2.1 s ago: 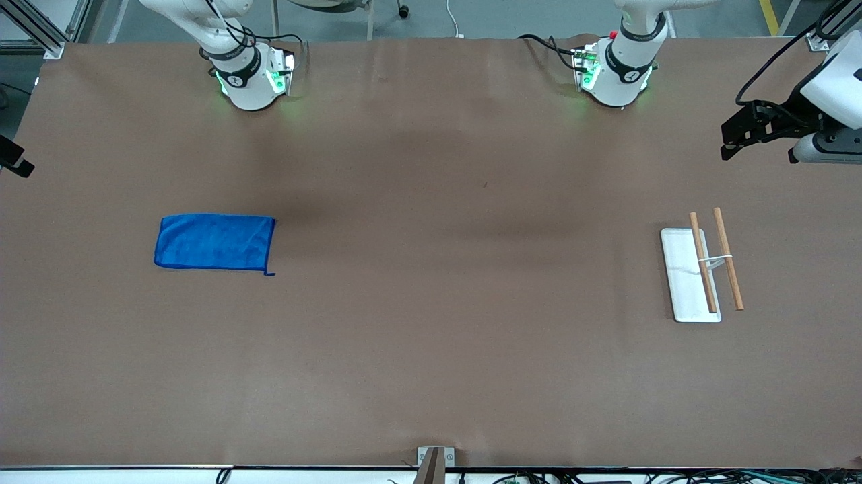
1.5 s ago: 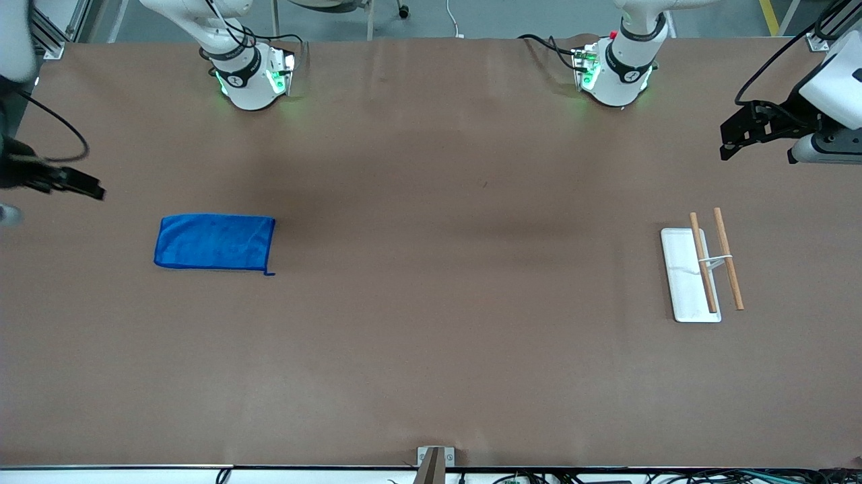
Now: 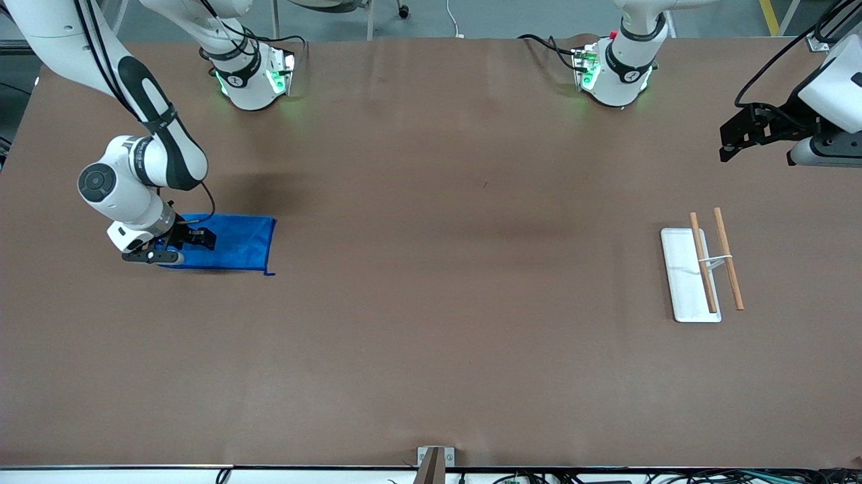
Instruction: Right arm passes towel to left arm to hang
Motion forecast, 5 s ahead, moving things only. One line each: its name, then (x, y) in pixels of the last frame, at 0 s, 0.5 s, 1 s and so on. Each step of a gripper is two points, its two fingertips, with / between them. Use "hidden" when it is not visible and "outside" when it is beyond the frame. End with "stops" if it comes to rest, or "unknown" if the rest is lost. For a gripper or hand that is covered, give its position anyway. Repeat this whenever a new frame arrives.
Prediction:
blue towel: (215, 242) (217, 242) (219, 242) (241, 241) (265, 239) (302, 233) (388, 210) (455, 186) (480, 168) stops
robot's left gripper: (723, 158)/(785, 161) (723, 158)/(785, 162) (721, 160)/(783, 164) (722, 161)/(783, 164) (722, 161)/(783, 164) (685, 166)/(736, 175) (628, 190)/(650, 200) (590, 186)/(593, 202) (526, 197)/(511, 211) (513, 194)/(493, 203) (498, 186)/(477, 192)
robot's right gripper: (180, 245)/(210, 246) (181, 244)/(208, 244) (192, 244)/(203, 244) (186, 233)/(187, 233) (194, 227)/(195, 227) (290, 229)/(291, 229) (396, 215)/(397, 214) (448, 179)/(448, 179) (481, 156)/(481, 156) stops

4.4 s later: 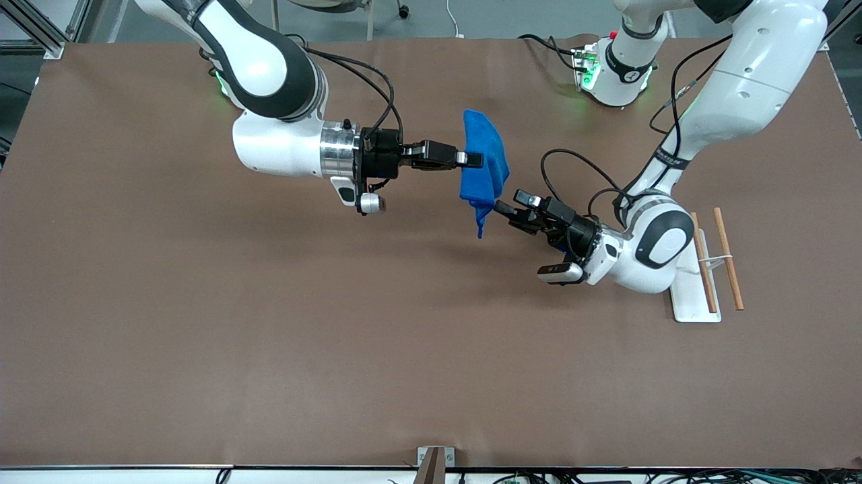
blue towel: (483, 168) (485, 169) (486, 169) (502, 179) (553, 211) (603, 242) (592, 238) (636, 234) (651, 234) (673, 239) (673, 244)
robot's left gripper: (513, 194)/(494, 203) (504, 189)/(482, 196) (492, 186)/(477, 190) (497, 194)/(496, 194) (539, 209)/(537, 209) (587, 225)/(586, 224) (605, 225)/(605, 224) (636, 219)/(637, 218) (682, 226)/(684, 225) (703, 229)/(705, 228) (697, 234)/(699, 232)
robot's right gripper: (483, 159)/(483, 159) (486, 160)/(486, 159) (486, 160)/(486, 159) (487, 160)/(487, 160) (482, 168)/(485, 165) (411, 221)/(423, 213) (293, 260)/(315, 251) (183, 266)/(218, 266) (56, 223)/(99, 232) outside/(20, 160) outside/(33, 165)

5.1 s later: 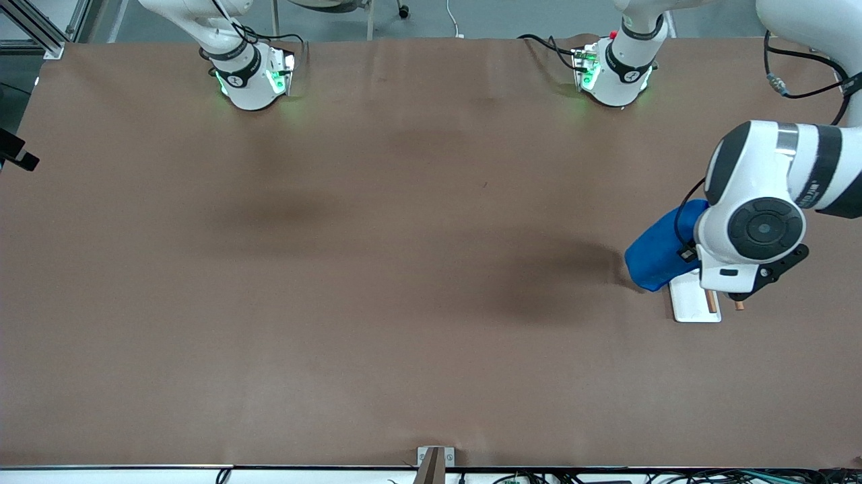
blue towel: (672, 245) (694, 246) (714, 248) (727, 250) (731, 251) (738, 253) (738, 255) (732, 257) (711, 258) stops
robot's left gripper: (701, 234)/(703, 233) (740, 233)/(743, 231) (754, 238)/(757, 237) (771, 242)/(774, 241) (778, 244)/(780, 243) (791, 249)/(793, 249) (792, 253)/(794, 253) (782, 258)/(792, 256) (762, 266)/(806, 260) (802, 265)/outside (795, 217)/outside

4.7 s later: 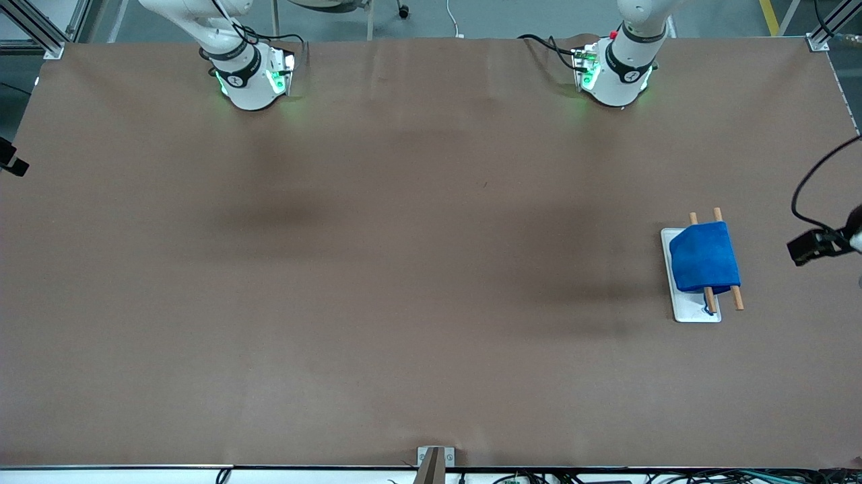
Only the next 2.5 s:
robot's left gripper: (799, 261)/outside (788, 197)/outside (744, 189)/(810, 189) (724, 172)/(787, 172) (718, 154)/(778, 155) (716, 150)/(776, 151)

